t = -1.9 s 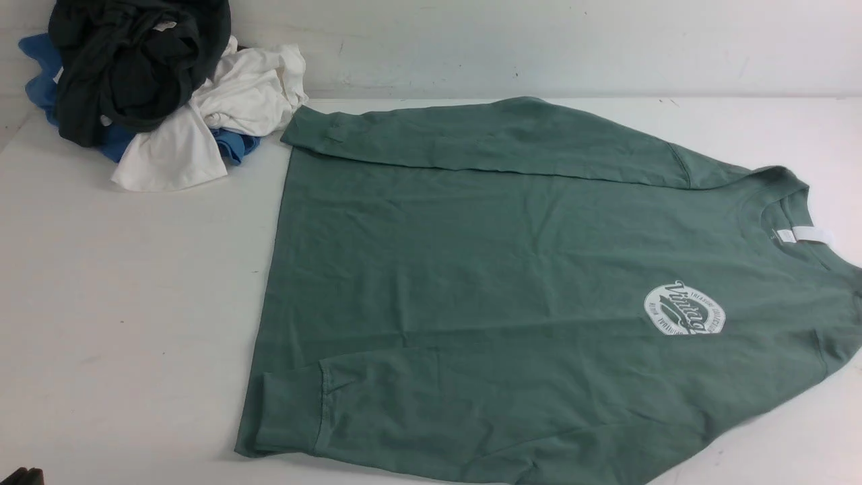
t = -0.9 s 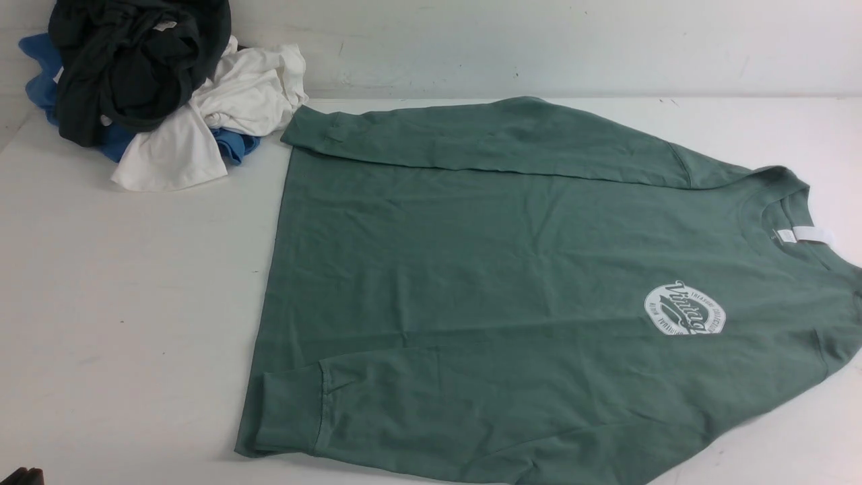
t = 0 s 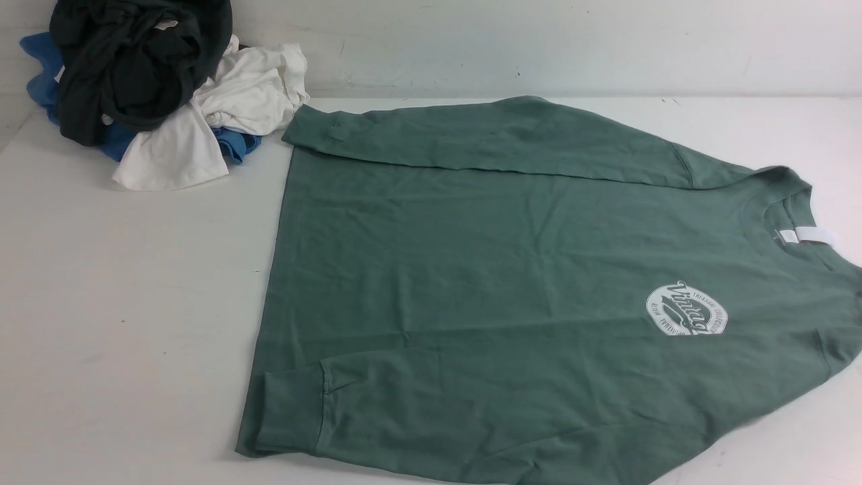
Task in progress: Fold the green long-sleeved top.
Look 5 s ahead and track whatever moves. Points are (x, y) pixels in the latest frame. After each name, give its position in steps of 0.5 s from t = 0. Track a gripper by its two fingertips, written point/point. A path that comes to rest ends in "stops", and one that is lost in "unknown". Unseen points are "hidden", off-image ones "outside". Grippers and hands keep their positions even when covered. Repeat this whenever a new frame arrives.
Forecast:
green long-sleeved top: (528, 287) (528, 287) (528, 287) (528, 287) (528, 287) (528, 287) (528, 286) (515, 275) (513, 273) (513, 273) (508, 289)
robot's left gripper: outside (29, 188)/(29, 187) (236, 369)/(243, 372) (245, 409)/(282, 416) (267, 374)/(281, 376) (258, 378)/(292, 384) (277, 368)/(278, 368) (299, 139)/(299, 139) (291, 181)/(308, 186) (292, 154)/(314, 160) (282, 123)/(306, 120)
robot's right gripper: outside outside (736, 346)/(736, 346) (684, 332)/(685, 332) (684, 328)/(684, 328) (681, 327)/(681, 327) (681, 327)/(681, 326) (681, 322)/(681, 322) (681, 322)/(681, 322) (610, 389)/(611, 389) (597, 465)/(597, 465)

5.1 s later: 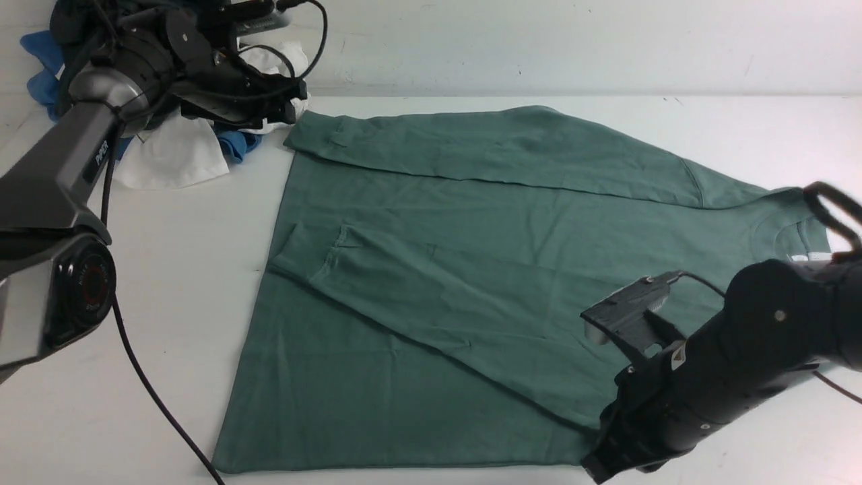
robot's left gripper: (271, 120)/(298, 115) (283, 136)/(310, 132) (323, 120)/(324, 120) (321, 107)/(323, 107) (282, 170)/(284, 171) (285, 229)/(287, 230) (278, 276)/(285, 280) (246, 260)/(283, 282) (247, 465)/outside (239, 439)/(240, 440) (159, 354)/(160, 355)
robot's right gripper: (602, 460)/(603, 459) (614, 446)/(614, 446) (614, 448)/(614, 448) (620, 449)/(620, 448) (662, 382)/(663, 382) (667, 326)/(668, 325) (668, 328)/(669, 328) (673, 329)/(673, 329) (673, 345)/(674, 345) (681, 380)/(682, 380) (714, 464)/(733, 426)

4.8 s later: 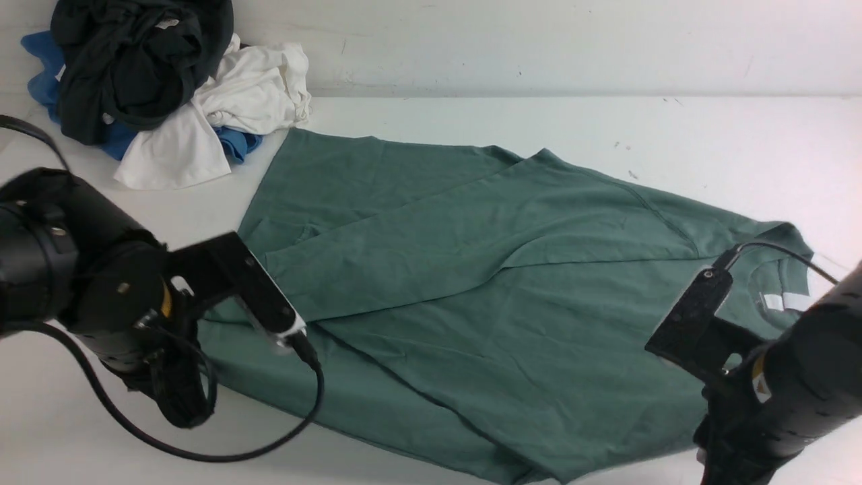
green long-sleeved top: (504, 307) (510, 306) (511, 306) (497, 311) (497, 306) (494, 272) (493, 252) (493, 248) (492, 233) (488, 220) (488, 220)
robot's left gripper: (171, 368)/(171, 369) (160, 359)/(161, 360) (167, 222)/(168, 223) (164, 258)/(165, 259) (158, 277)/(159, 278) (214, 145)/(215, 145) (253, 151)/(287, 159) (339, 205)/(345, 206) (367, 236)/(367, 236) (368, 236)/(368, 236) (375, 237)/(375, 237)
robot's right gripper: (713, 459)/(723, 441) (731, 439)/(737, 428) (801, 324)/(801, 324) (708, 469)/(718, 432) (753, 422)/(753, 421) (765, 203)/(766, 203) (697, 192)/(718, 185) (547, 231)/(547, 230) (531, 180)/(531, 180) (549, 195)/(550, 195) (558, 126)/(558, 126)

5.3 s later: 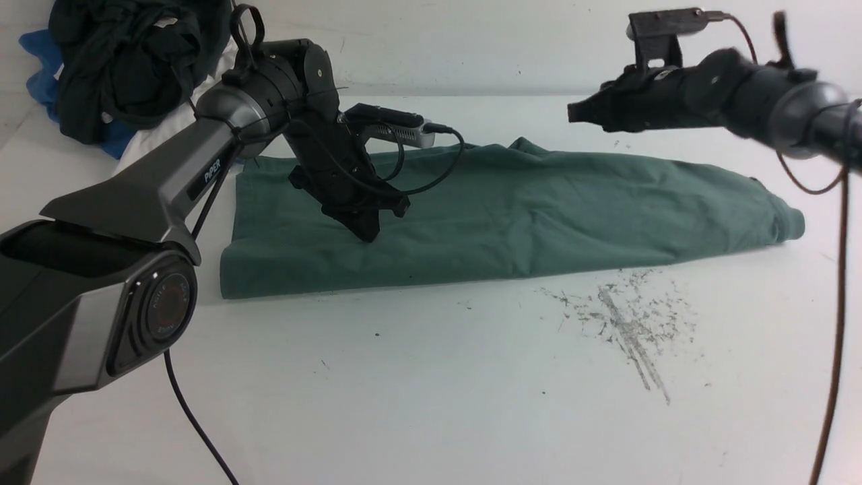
green long-sleeved top: (488, 220) (491, 225) (494, 230) (495, 231) (494, 230) (527, 236) (559, 240) (496, 226) (471, 243) stops
robot's left gripper: (374, 237)/(374, 237) (374, 222)/(374, 222) (326, 213)/(326, 213) (281, 279)/(281, 279) (207, 108)/(208, 108) (90, 157)/(90, 157) (7, 316)/(7, 316) (67, 294)/(67, 294) (90, 307)/(90, 307) (101, 304)/(102, 304) (105, 305)/(105, 305)
robot's right gripper: (588, 114)/(588, 114) (603, 260)/(603, 260) (612, 253)/(612, 253) (759, 252)/(759, 252) (795, 231)/(835, 237) (748, 268)/(759, 272) outside (443, 134)/(447, 134) (346, 192)/(381, 183) (346, 244)/(350, 243) (338, 173)/(338, 173)

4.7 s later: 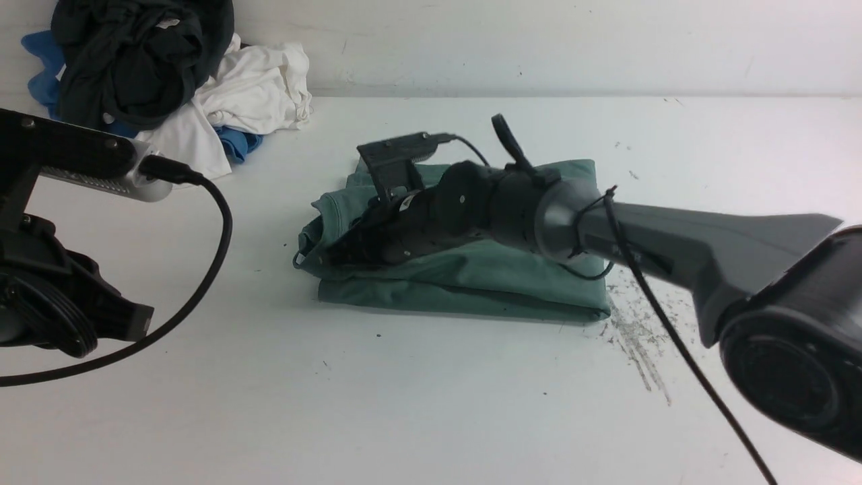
robot's left gripper: (105, 304)/(105, 304) (111, 306)/(111, 306) (128, 310)/(128, 310) (127, 305)/(127, 305) (29, 278)/(29, 278) (40, 339)/(40, 339) (40, 340)/(40, 340) (43, 347)/(43, 347) (44, 350)/(44, 350) (44, 350)/(44, 350) (30, 443)/(30, 443)
robot's right gripper: (343, 246)/(343, 246) (342, 215)/(342, 215) (340, 262)/(340, 262) (538, 330)/(538, 330) (678, 97)/(678, 97) (843, 208)/(844, 208) (793, 404)/(793, 404) (824, 468)/(825, 468) outside stops

